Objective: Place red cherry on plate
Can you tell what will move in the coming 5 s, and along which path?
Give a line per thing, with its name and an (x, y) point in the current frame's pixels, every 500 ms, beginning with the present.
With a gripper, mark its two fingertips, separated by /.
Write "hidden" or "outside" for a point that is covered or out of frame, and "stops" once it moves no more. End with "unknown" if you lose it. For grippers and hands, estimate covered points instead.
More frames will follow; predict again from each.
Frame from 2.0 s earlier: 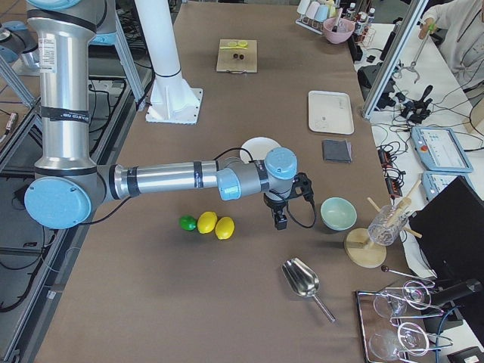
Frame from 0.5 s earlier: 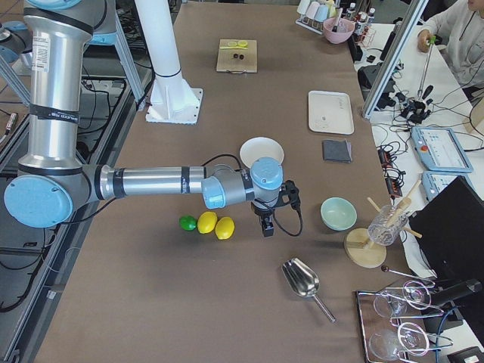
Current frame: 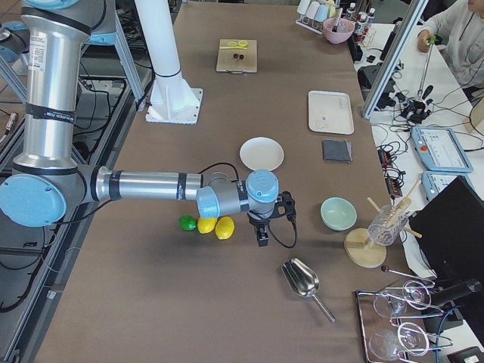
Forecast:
round white plate: (262, 154) (262, 154) (262, 154) (262, 154) (262, 154) (262, 154) (263, 150) (264, 147) (264, 133) (259, 121) (254, 109)
robot's left gripper: outside outside outside outside outside outside/(267, 1) outside/(267, 1) outside/(268, 2) (268, 12)/(267, 17) (259, 30)/(258, 36) (248, 45)/(247, 51)
robot's right gripper: (255, 215)/(260, 240) (256, 214)/(262, 239) (259, 205)/(265, 230) (271, 170)/(275, 191) (267, 148)/(271, 166) (265, 158)/(268, 173) (266, 166)/(267, 172) (266, 164)/(266, 165) (266, 139)/(266, 140) (258, 124)/(258, 125) (253, 119)/(253, 120)

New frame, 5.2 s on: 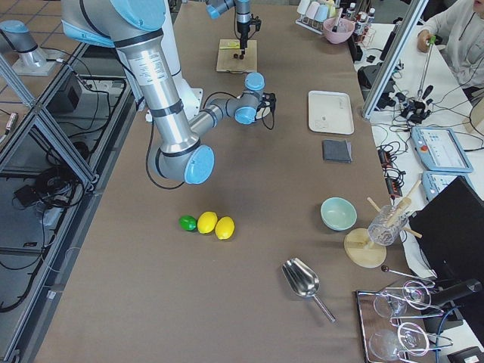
dark red cherry: (235, 56) (235, 56) (235, 56) (236, 57) (239, 70) (242, 88) (246, 105) stops
dark red cherry: (241, 57) (241, 57) (242, 57) (243, 57) (246, 69) (249, 87) (253, 104) stops
robot's left gripper: (246, 48)/(244, 54) (243, 53)/(241, 58) (244, 56)/(242, 59) (244, 57)/(244, 58) (251, 65)/(250, 66) (258, 88)/(258, 88) (255, 97)/(256, 98) (261, 82)/(262, 89) (278, 40)/(273, 49) (285, 5)/(278, 12) outside/(267, 0)
robot's right gripper: (253, 118)/(253, 119) (251, 119)/(251, 119) (252, 114)/(252, 121) (259, 103)/(259, 120) (269, 117)/(267, 135) (271, 145)/(271, 164) (271, 157)/(271, 177) (272, 165)/(273, 185) (274, 185)/(278, 207) (273, 203)/(277, 227) (271, 220)/(277, 245)

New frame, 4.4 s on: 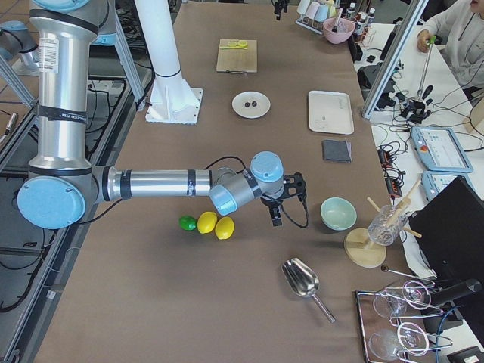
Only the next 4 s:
robot's left gripper: (286, 13)/(279, 20) outside/(269, 1) outside outside stops
robot's right gripper: (273, 198)/(277, 221) (272, 217)/(278, 242) (270, 222)/(275, 248) (266, 224)/(273, 250) stops

